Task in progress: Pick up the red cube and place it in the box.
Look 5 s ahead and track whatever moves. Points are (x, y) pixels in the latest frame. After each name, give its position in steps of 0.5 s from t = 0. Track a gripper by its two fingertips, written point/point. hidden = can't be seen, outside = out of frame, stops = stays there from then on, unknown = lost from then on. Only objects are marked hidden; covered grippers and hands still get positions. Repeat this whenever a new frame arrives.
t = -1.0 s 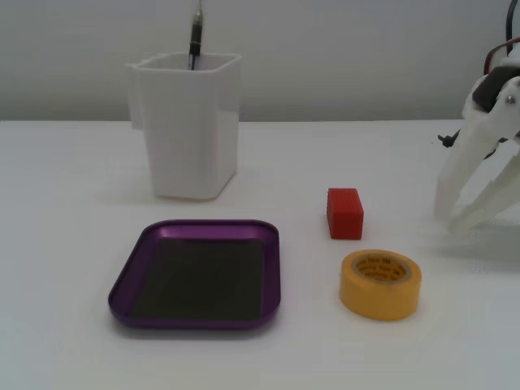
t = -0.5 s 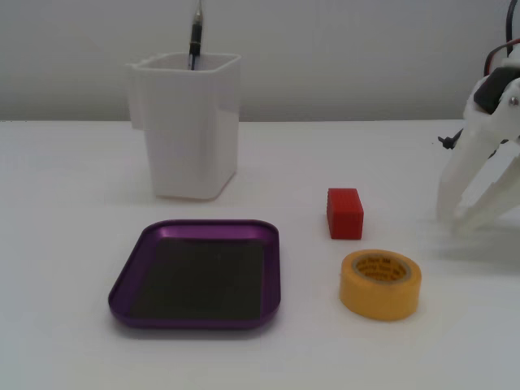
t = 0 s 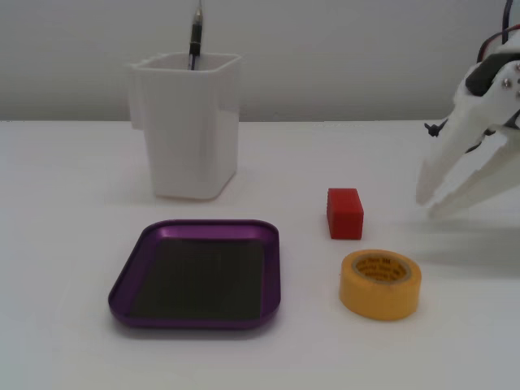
red cube: (345, 214) (345, 214) (345, 214) (342, 199) (324, 125) (306, 51) (279, 91) (246, 205) (228, 245) (224, 248) (224, 248)
gripper: (426, 198)/(425, 198) (395, 154)/(381, 140) (363, 169)/(322, 154) (351, 224)/(310, 218) (348, 221)/(339, 220) (318, 94)/(309, 87) (255, 162)/(245, 154) (233, 246)/(223, 241) (238, 250)/(228, 246) (252, 204)/(211, 188) (379, 17)/outside

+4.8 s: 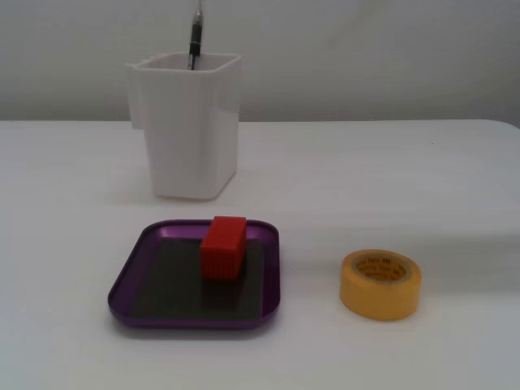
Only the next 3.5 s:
gripper: (309, 58)/(265, 26) (406, 105)/(372, 73) (411, 196)/(379, 171) (414, 222)/(392, 204) (417, 220)/(414, 218) stops

